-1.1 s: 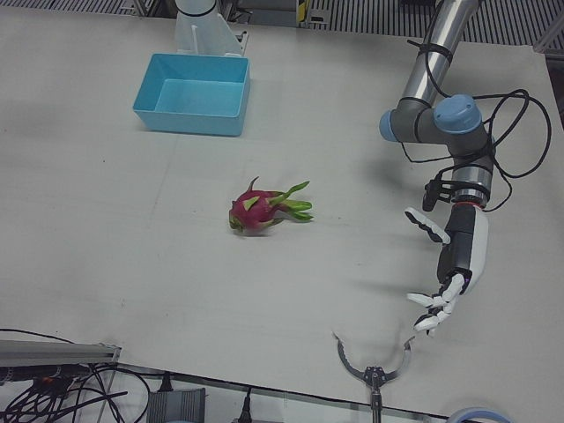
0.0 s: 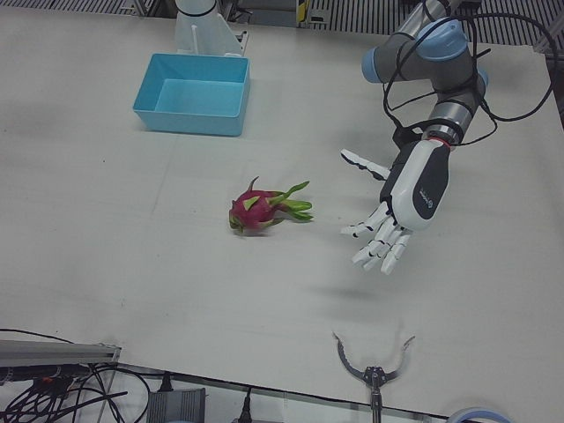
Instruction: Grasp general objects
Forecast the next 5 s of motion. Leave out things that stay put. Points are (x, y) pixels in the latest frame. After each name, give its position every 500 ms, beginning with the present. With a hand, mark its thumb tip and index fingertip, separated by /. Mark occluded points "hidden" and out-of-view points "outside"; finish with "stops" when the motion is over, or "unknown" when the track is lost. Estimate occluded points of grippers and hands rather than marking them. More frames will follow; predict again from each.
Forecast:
pink dragon fruit with green leaves: (267, 208) (267, 208) (267, 208) (267, 208) (267, 208) (267, 208) (268, 209) (270, 210) (257, 197) (220, 161) (188, 124)
white five-fingered robot hand: (343, 153)/(343, 231) (308, 163)/(307, 231) (278, 171)/(277, 234) (255, 176)/(256, 237) (248, 177)/(252, 237) (241, 178)/(247, 236) (243, 181)/(249, 236) (249, 185)/(254, 235) (240, 172)/(240, 220) (206, 132)/(194, 181) (178, 92)/(154, 138)

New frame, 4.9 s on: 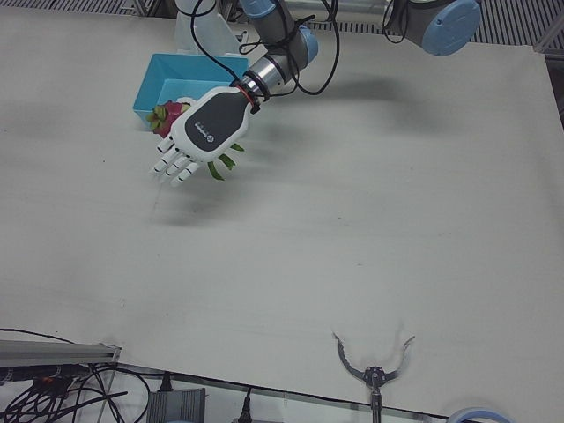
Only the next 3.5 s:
pink dragon fruit with green leaves: (191, 133) (174, 91) (157, 48) (161, 44) (174, 59) (188, 75) hidden hidden
white five-fingered robot hand: (180, 101)/(159, 150) (171, 59)/(136, 96) (162, 17)/(114, 42) (163, 1)/(108, 19) (167, 1)/(111, 10) (172, 0)/(114, 2) (184, 20)/(134, 39) (199, 49)/(162, 95)

